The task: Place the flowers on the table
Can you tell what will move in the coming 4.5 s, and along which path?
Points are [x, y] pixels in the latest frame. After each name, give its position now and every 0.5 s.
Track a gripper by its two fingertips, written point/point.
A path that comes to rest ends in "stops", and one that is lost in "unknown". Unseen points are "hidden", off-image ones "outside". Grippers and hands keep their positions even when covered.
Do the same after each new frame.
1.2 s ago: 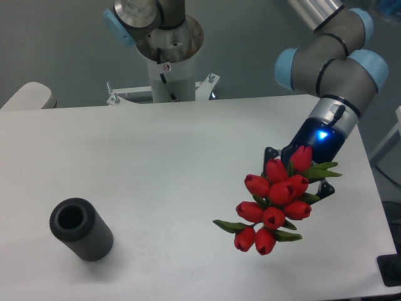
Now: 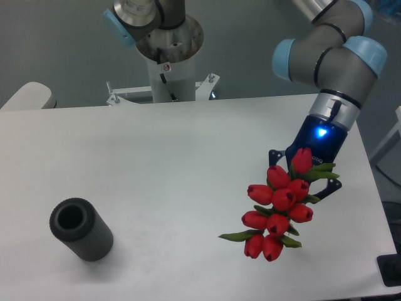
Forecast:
red tulip bouquet: [283, 203] [257, 198] [241, 193] [235, 193] [240, 207] [249, 224] [256, 231] stops
gripper: [290, 218]/[274, 210] [271, 210]/[258, 204] [257, 187]/[248, 181] [244, 186]/[236, 179] [243, 199]/[235, 191] [255, 212]/[232, 189] [269, 219]/[242, 196] [296, 224]/[262, 202] [340, 208]/[308, 182] [358, 201]/[331, 173]

